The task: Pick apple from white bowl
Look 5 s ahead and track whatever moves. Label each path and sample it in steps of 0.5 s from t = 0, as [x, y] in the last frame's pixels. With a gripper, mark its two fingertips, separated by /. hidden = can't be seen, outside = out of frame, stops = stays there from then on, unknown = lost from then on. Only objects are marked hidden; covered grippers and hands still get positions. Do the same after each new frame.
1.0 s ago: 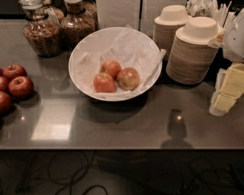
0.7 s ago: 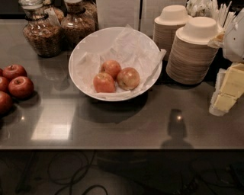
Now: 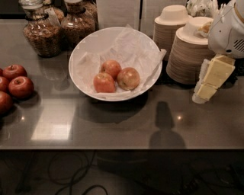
robot gripper: [198, 100]/[196, 34] [190, 98]/[189, 33] [165, 91]/[167, 31] [151, 86]/[152, 31] [142, 87]/[142, 34] [134, 85]/[135, 42] [128, 82]/[130, 48] [129, 84]/[130, 51] [129, 88]/[132, 56] [128, 90]/[130, 61] [127, 92]/[130, 63]

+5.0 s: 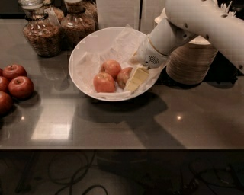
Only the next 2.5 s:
red-yellow apple: [128, 78] [128, 79] [128, 79] [128, 79] [130, 77] [132, 75]
robot gripper: [127, 92]/[130, 63] [127, 88]/[129, 66] [127, 87]/[128, 67] [127, 87]/[128, 67] [128, 85]/[130, 64] [130, 83]/[132, 61]

